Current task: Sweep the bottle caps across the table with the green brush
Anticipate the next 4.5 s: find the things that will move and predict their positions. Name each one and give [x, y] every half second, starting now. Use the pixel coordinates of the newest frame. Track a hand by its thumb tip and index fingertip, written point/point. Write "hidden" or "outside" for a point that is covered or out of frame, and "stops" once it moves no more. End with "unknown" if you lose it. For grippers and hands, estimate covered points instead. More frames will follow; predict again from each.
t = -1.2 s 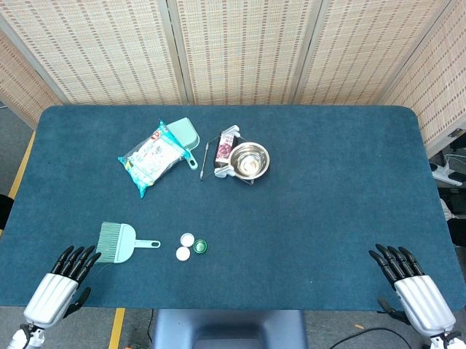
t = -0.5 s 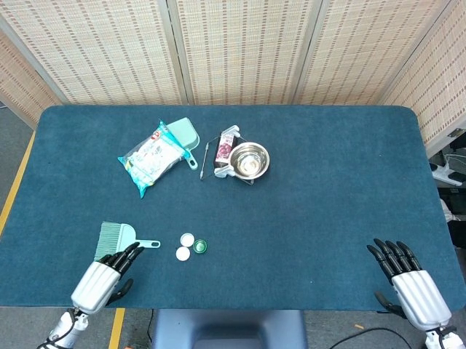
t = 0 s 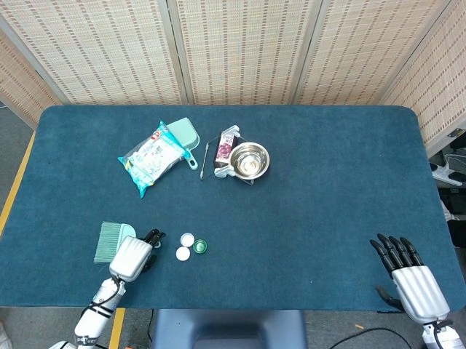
green hand brush: [122, 243] [122, 243] [123, 244] [143, 242] [161, 242] [180, 250] [206, 257] [200, 251] [157, 238] [141, 242]
white bottle cap: [187, 239] [187, 239] [187, 239] [187, 239] [187, 239] hidden hidden [223, 238] stops
white bottle cap: [183, 254] [183, 254] [183, 254] [183, 254] [183, 254] hidden hidden [224, 268] stops
green bottle cap: [199, 246] [199, 246] [199, 246] [199, 246] [199, 246] [199, 246] hidden hidden [225, 252] [225, 252]
left robot hand: [155, 257]/[165, 235] [148, 251]/[156, 232] [148, 249]/[154, 231] [154, 251]/[160, 231] [166, 243]/[167, 227] [187, 250]/[187, 235] [213, 259]/[215, 245] [209, 256]/[213, 242] [171, 245]/[177, 230] [158, 249]/[169, 231]
right robot hand: [377, 288]/[370, 241] [378, 286]/[373, 239] [379, 286]/[372, 239] [379, 286]/[372, 239] [380, 287]/[374, 240] [384, 285]/[380, 239] [387, 284]/[384, 237] [387, 284]/[384, 237] [383, 287]/[378, 240] [381, 289]/[374, 241]

